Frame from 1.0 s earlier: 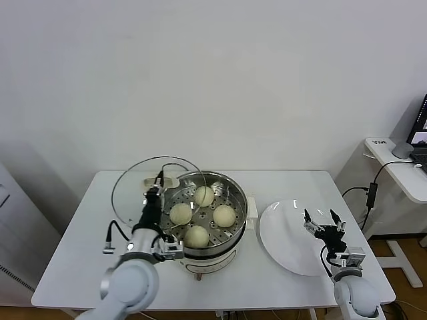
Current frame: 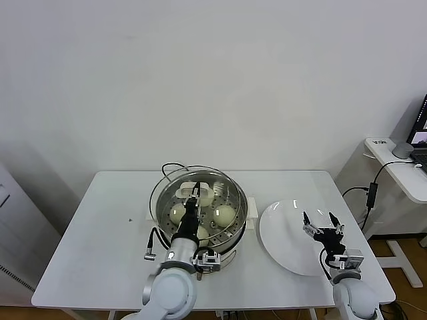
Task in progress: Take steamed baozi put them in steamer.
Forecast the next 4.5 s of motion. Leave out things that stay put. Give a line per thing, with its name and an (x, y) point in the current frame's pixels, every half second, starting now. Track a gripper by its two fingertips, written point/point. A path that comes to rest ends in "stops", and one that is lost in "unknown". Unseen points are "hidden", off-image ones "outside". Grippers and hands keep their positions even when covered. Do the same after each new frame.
glass lid with cream handle: (195, 204) (200, 207) stops
robot's left gripper: (195, 182)/(195, 183) (201, 185)/(201, 186) (204, 188)/(205, 189) (204, 190)/(204, 191) (201, 192)/(205, 202) (170, 168)/(194, 187) (110, 180)/(136, 185) (95, 204)/(120, 204) (92, 214)/(116, 212) (92, 216)/(116, 215)

